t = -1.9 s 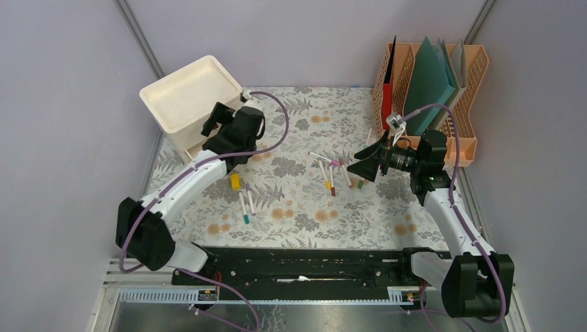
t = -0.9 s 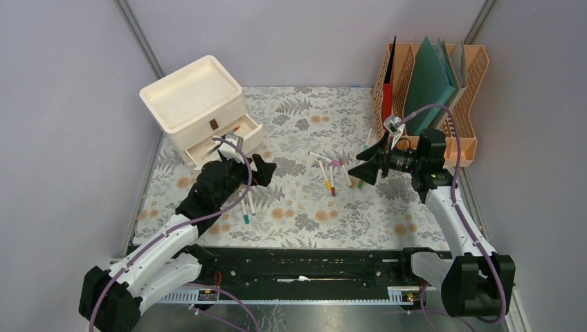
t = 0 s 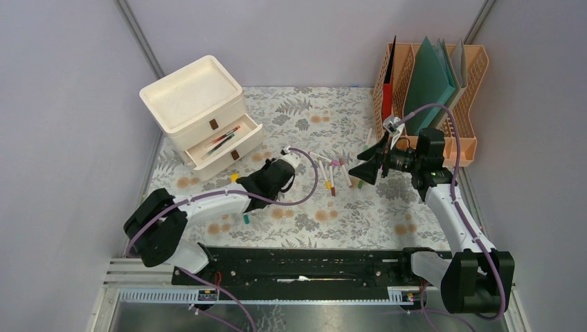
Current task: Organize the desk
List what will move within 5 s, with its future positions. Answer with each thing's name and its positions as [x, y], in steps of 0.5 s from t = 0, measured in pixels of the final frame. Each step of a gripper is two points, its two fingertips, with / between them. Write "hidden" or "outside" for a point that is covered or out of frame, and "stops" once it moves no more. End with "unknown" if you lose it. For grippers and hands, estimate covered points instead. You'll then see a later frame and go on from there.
cream middle drawer: [219, 139] [216, 136] [212, 132] [209, 129] [207, 127] stops
cream bottom drawer: [214, 139] [214, 139] [214, 139] [214, 139] [214, 139] [214, 139] [214, 139] [214, 139] [212, 138] [218, 144] [225, 151]
robot's left gripper: [262, 174]/[263, 174] [224, 158]/[237, 165] [214, 149]/[237, 154] [213, 147]/[237, 150] [219, 147]/[240, 148] [224, 151]/[237, 149] [215, 166]/[232, 156] [217, 158]/[229, 148] [222, 151]/[222, 151] [230, 159]/[230, 159] [245, 171]/[245, 170]

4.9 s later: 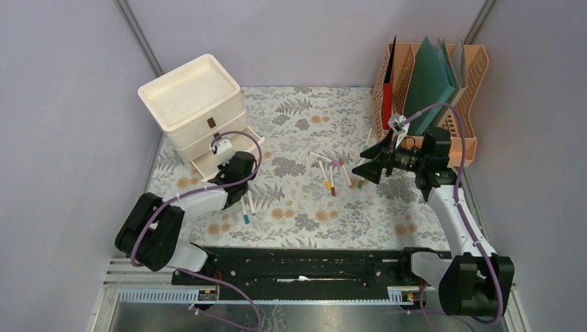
white marker with purple cap: [250, 199] [250, 199] [250, 199] [250, 199] [250, 199] hidden hidden [261, 168] [235, 159] [220, 160] hidden
robot's left gripper: [242, 168]/[242, 168] [250, 178]/[266, 173] [251, 196]/[272, 192] [243, 207]/[265, 199] [244, 204]/[258, 200] [255, 200]/[258, 199] [265, 202]/[267, 202] [259, 175]/[261, 175] [232, 159]/[234, 160] [212, 149]/[236, 154] [220, 151]/[247, 151]

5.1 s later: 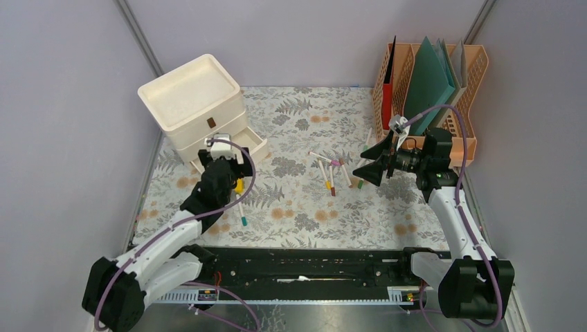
white marker with teal cap: [241, 210] [241, 210] [241, 210] [241, 210] [241, 210] [246, 212] [250, 208] hidden hidden hidden [228, 162]
robot's left gripper: [221, 157]/[248, 155] [233, 178]/[257, 173] [235, 195]/[258, 187] [233, 206]/[247, 200] [235, 206]/[241, 204] [243, 204]/[244, 204] [249, 203]/[251, 202] [248, 171]/[250, 171] [225, 143]/[234, 146] [237, 132]/[265, 136] [259, 164]/[283, 169]

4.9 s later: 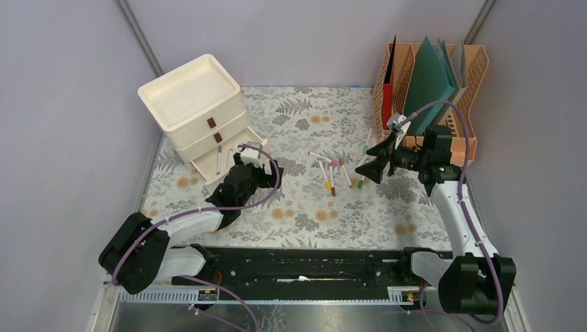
white marker with tan cap: [346, 174] [346, 174] [346, 174] [346, 173] [343, 174] [335, 176] [326, 180] [322, 181] [322, 183] [322, 184] [312, 182]
robot's left gripper: [259, 163]/[282, 167] [261, 162]/[285, 169] [261, 162]/[285, 169] [261, 162]/[285, 169] [262, 163]/[286, 171] [263, 164]/[287, 171] [284, 169]/[302, 174] [303, 178]/[311, 176] [314, 179]/[318, 175] [322, 177]/[322, 177] [315, 179]/[315, 179]
robot's right gripper: [355, 169]/[366, 152] [337, 176]/[351, 160] [345, 177]/[354, 169] [346, 179]/[352, 175] [349, 176]/[351, 175] [340, 173]/[342, 172] [329, 183]/[330, 181] [326, 186]/[326, 184] [326, 187]/[326, 186] [325, 189]/[325, 188] [325, 194]/[328, 183]

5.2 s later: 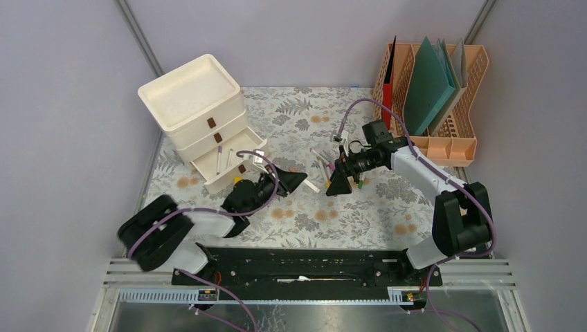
white marker with tan cap: [305, 181] hidden [227, 149] [227, 155] hidden [227, 158] stops
white marker with green cap: [364, 175] [364, 175] [364, 175] [364, 175] [364, 175] [364, 175] [364, 175] [364, 175] [362, 175] [355, 175] [351, 173]
robot's left gripper: [305, 174]/[306, 174] [251, 154]/[253, 153] [229, 142]/[231, 143] [221, 142]/[233, 143] [230, 145]/[258, 143] [244, 166]/[268, 168] [241, 172]/[265, 173] stops
robot's right gripper: [326, 193]/[330, 180] [327, 192]/[332, 178] [328, 192]/[333, 178] [328, 192]/[333, 178] [329, 192]/[336, 177] [339, 183]/[353, 168] [352, 173]/[364, 166] [358, 173]/[369, 170] [358, 175]/[365, 173] [355, 175]/[357, 175] [352, 173]/[354, 173]

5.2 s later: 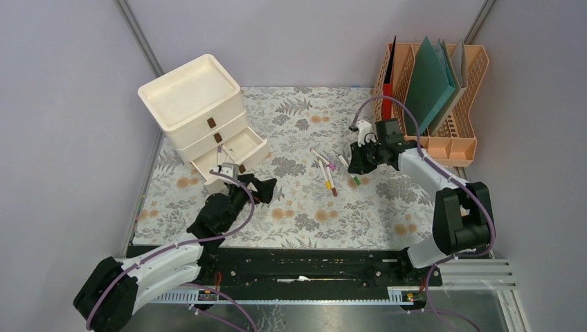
white marker with green cap: [349, 171] [341, 174] [338, 177] [338, 179] [339, 180] hidden hidden hidden [223, 151] hidden hidden
robot's left gripper: [254, 174]/[276, 178] [297, 176]/[308, 179] [324, 168]/[329, 167] [331, 166]/[334, 165] [334, 166]/[335, 166] [309, 174]/[310, 174] [264, 156]/[266, 156] [228, 140]/[230, 140] [226, 141]/[228, 141] [218, 141]/[232, 142] [238, 140]/[266, 140]
robot's right gripper: [349, 170]/[351, 169] [339, 174]/[340, 173] [337, 176]/[338, 175] [337, 178]/[338, 177] [338, 179]/[338, 177] [336, 183]/[340, 175] stops

